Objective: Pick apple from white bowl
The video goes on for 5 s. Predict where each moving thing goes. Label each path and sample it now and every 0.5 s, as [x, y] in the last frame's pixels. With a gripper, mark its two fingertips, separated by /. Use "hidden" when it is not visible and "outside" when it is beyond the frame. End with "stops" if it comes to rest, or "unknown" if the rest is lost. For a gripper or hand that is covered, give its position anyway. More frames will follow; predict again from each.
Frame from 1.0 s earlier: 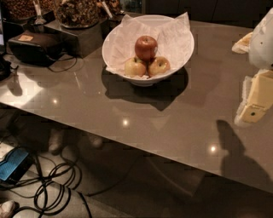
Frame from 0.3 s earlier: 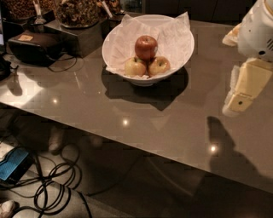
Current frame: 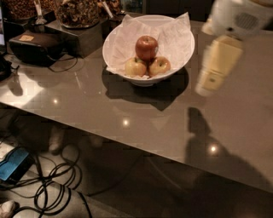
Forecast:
robot gripper: [202, 92]/[204, 29] [162, 65]/[171, 11] [144, 58]/[155, 5] [129, 47]/[148, 5] [122, 43]/[148, 11] [129, 45]/[154, 19] [132, 47]/[160, 23] [131, 52]/[160, 28] [130, 55]/[157, 34] [134, 62]/[157, 42] [136, 63]/[154, 46]

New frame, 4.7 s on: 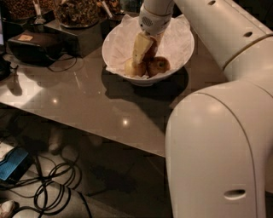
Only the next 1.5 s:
red apple: [146, 48] [146, 48] [144, 44] [140, 25]
robot gripper: [135, 65]/[156, 45] [137, 62]/[153, 46] [136, 58]/[151, 44] [133, 40]/[147, 26]

